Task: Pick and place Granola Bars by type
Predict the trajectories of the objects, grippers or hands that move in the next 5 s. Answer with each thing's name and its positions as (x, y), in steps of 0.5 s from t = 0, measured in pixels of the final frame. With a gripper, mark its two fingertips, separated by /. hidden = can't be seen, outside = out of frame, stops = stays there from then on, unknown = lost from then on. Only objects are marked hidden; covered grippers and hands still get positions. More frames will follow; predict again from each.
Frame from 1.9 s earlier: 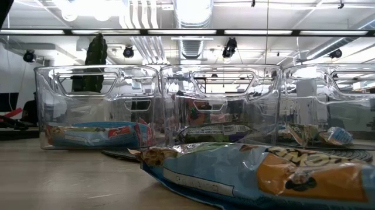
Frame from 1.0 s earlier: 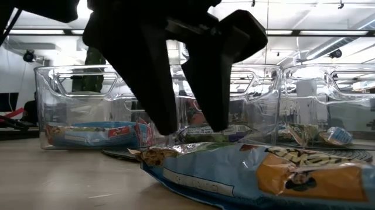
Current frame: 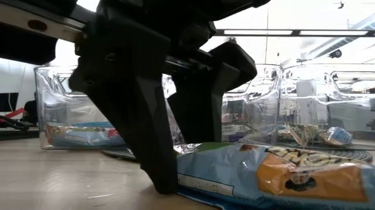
blue and orange Chewy granola bar: (267, 176) (281, 65) (284, 25) (284, 1) (298, 38) (308, 83) (316, 121) stops
robot's left gripper: (207, 178)/(172, 189) (216, 124)/(202, 124) outside (287, 1)/outside (288, 57)/(292, 54) (292, 51)/(298, 44) outside outside outside outside outside

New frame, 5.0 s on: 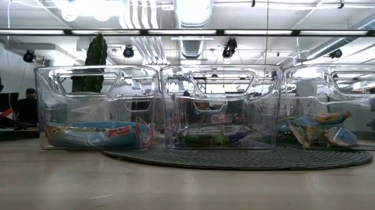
robot's left gripper: outside outside (101, 8)/(101, 8) (105, 46)/(105, 46) (103, 63)/(103, 63) (100, 61)/(100, 61) (99, 66)/(99, 66) stops
robot's right gripper: outside outside (300, 19)/(300, 19) (296, 50)/(296, 50) (296, 59)/(296, 59) (300, 59)/(300, 59) stops

